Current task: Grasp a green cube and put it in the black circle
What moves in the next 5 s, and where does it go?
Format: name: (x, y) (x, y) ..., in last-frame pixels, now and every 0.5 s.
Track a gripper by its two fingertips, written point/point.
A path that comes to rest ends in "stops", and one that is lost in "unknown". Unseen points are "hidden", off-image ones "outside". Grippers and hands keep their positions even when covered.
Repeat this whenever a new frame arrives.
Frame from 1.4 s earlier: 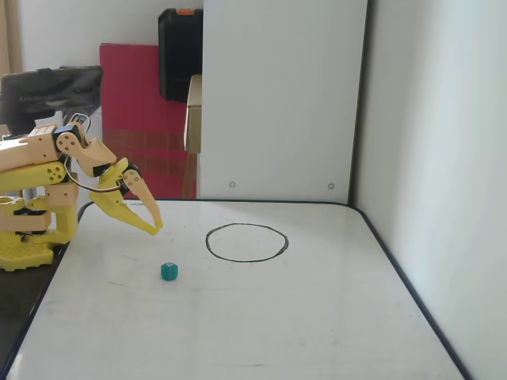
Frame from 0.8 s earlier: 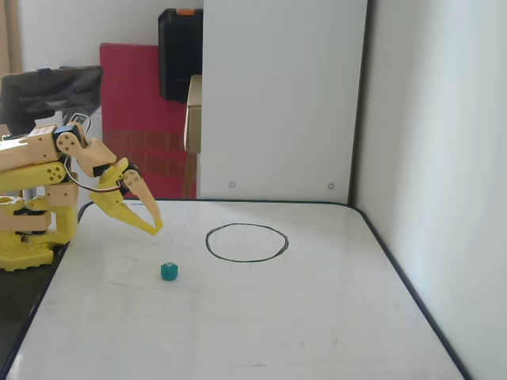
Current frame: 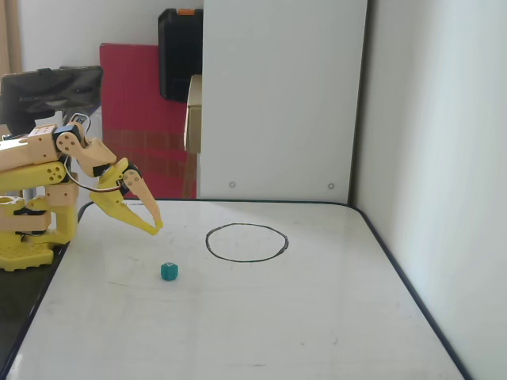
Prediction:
green cube: (170, 272) (170, 272) (170, 272) (170, 272) (170, 272) (170, 272) (170, 272) (167, 272) (174, 252) (199, 199) (231, 164)
gripper: (159, 230)/(159, 230) (159, 230)/(159, 230) (159, 230)/(159, 230) (161, 195)/(163, 193) (166, 214)/(180, 209) (162, 241)/(178, 238) (160, 262)/(175, 258) (159, 274)/(174, 271) (160, 279)/(167, 277) (194, 193)/(201, 190) (228, 170)/(234, 167)

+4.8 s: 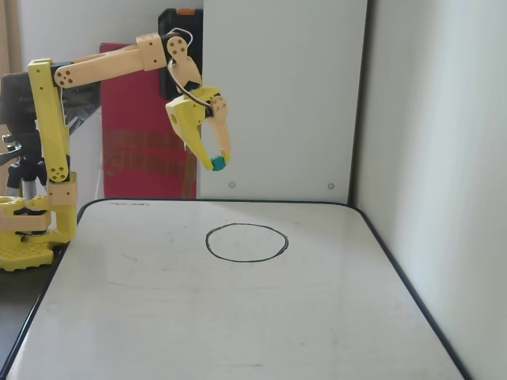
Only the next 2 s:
green cube: (218, 163) (237, 185) (246, 219) (247, 225) (244, 231)
gripper: (214, 170)/(219, 167) (237, 197)/(242, 194) (241, 223)/(247, 221) (242, 231)/(248, 229) (240, 236)/(246, 234)

